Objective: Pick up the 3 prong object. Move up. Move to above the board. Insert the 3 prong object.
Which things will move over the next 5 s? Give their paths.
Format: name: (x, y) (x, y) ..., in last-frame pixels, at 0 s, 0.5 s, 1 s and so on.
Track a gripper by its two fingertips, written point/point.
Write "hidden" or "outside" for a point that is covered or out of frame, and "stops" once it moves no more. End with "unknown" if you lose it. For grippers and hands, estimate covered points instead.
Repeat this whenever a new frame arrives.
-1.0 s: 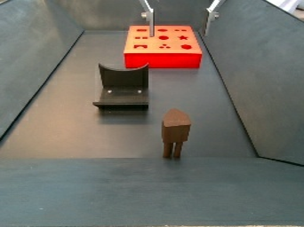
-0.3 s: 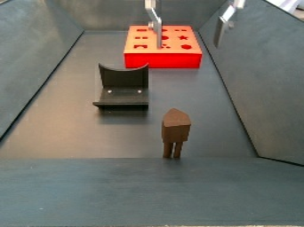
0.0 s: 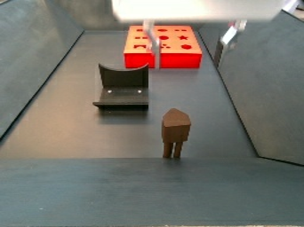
brown three-prong object: (175, 132) (175, 132) (175, 132) (176, 132) (176, 131) (174, 132) (173, 131) (173, 131) (169, 130) (165, 118) (173, 97)
gripper: (162, 66)/(213, 65) (139, 102)/(193, 100) (129, 114)/(183, 112) (127, 120)/(180, 118) (129, 116)/(183, 113) (141, 114)/(196, 109) (148, 131)/(197, 126) (162, 130)/(184, 127) (156, 128)/(179, 126) (152, 115)/(176, 113) (158, 96)/(184, 92)

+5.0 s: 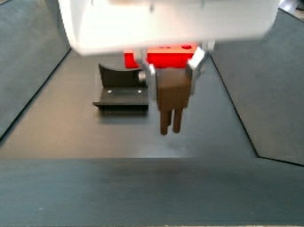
brown three-prong object: (173, 97) (180, 63) (181, 28) (172, 8) (169, 2) hidden hidden hidden hidden (165, 0) (165, 6)
gripper: (158, 96)/(184, 92) (163, 62)/(194, 57) (161, 20)/(194, 15) outside outside outside outside outside outside outside outside

